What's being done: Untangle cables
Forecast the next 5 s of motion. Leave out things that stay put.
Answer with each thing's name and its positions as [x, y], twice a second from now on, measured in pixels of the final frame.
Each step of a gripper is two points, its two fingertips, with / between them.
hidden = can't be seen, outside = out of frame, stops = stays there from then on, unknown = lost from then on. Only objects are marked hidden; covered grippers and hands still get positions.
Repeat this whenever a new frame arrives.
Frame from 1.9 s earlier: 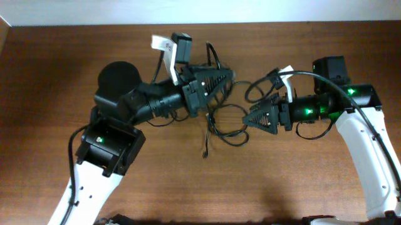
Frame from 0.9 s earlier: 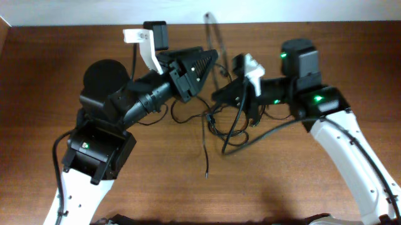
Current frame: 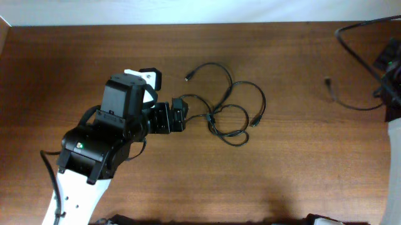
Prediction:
black cable 1: [367, 100] [353, 108] [358, 121] [362, 126] stops
black cable 2: [223, 103] [223, 103] [223, 103] [223, 103] [223, 103] [223, 103] [228, 104] [239, 87] [250, 67] [262, 47] [258, 43]
black cable 3: [222, 112] [222, 112] [222, 112] [222, 112] [222, 112] [222, 112] [227, 115] [234, 110] [241, 104] [248, 97] [248, 99]
robot's left gripper: [153, 107]/[187, 107] [153, 107]/[187, 107] [153, 107]/[187, 107] [153, 107]/[187, 107] [153, 107]/[187, 107] [153, 107]/[187, 107] [153, 107]/[187, 107] [153, 107]/[187, 107] [153, 107]/[187, 107] [175, 99]/[206, 99] [215, 87]/[239, 83]
robot's right gripper: outside [395, 92]/[395, 92] outside [339, 99]/[360, 117] [241, 123]/[254, 106] [222, 124]/[223, 101] [222, 116]/[222, 116] [262, 19]/[262, 19] outside outside outside

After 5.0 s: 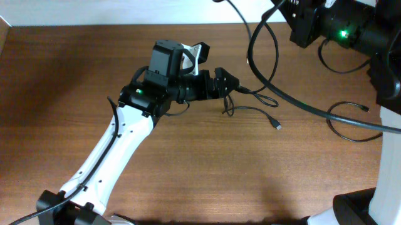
black cable 2: [258, 43] [256, 39] [249, 38] [301, 49] [360, 61] [366, 60] [372, 94] stops
black cable 3: [248, 99] [247, 101] [246, 101] [218, 98] [192, 112] [197, 156] stops
robot's left gripper: [215, 87]/[239, 83] [224, 88]/[245, 108] [220, 87]/[229, 97] [197, 89]/[197, 89] [161, 86]/[172, 90] [152, 83]/[183, 94] stops
robot's right gripper: outside [269, 1]/[269, 1] outside outside outside outside outside [396, 57]/outside [299, 59]/[319, 67] [266, 80]/[296, 78] [254, 128]/[284, 121]

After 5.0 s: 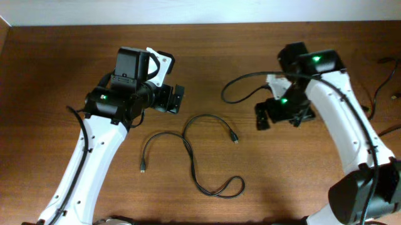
black cable 3: [197, 156] [197, 156] [197, 156] [196, 156] [196, 154] [228, 134] [290, 115] [354, 125] [391, 170] hidden [382, 179]
robot's left gripper: [152, 83]/[183, 94] [118, 86]/[152, 90] [104, 88]/[138, 89] stops
robot's right gripper: [259, 128]/[288, 122] [225, 146]/[249, 133] [194, 171]/[212, 150] [189, 180]/[201, 169] [196, 173]/[197, 173] [227, 147]/[227, 147] [281, 108]/[281, 108] [344, 109]/[344, 109] outside outside outside

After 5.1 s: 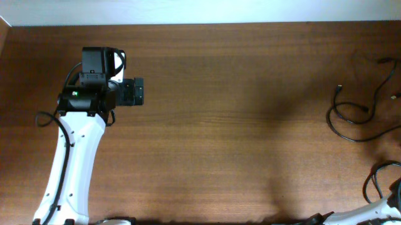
robot's left gripper: [104, 88]/[138, 89] [104, 88]/[139, 89] [104, 88]/[139, 89] [104, 88]/[139, 89] [107, 104]/[142, 105] [101, 119]/[137, 118] [108, 138]/[141, 135] stops
robot's right gripper: outside [320, 89]/[349, 102] [256, 94]/[285, 89] [256, 94]/[285, 89] [256, 94]/[285, 89] [257, 94]/[286, 89] [257, 94]/[286, 89] [257, 94]/[286, 89] [258, 93]/[287, 87] [259, 103]/[289, 93] [262, 135]/[291, 126]

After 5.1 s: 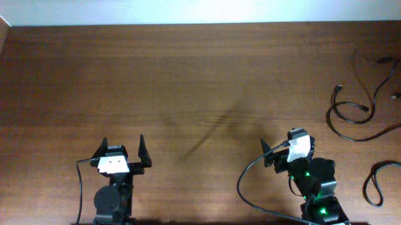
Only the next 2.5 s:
robot's right gripper: [263, 139]/[291, 130] [266, 139]/[295, 129] [275, 136]/[309, 125] [269, 143]/[301, 133] [274, 141]/[306, 133] [274, 141]/[306, 133]

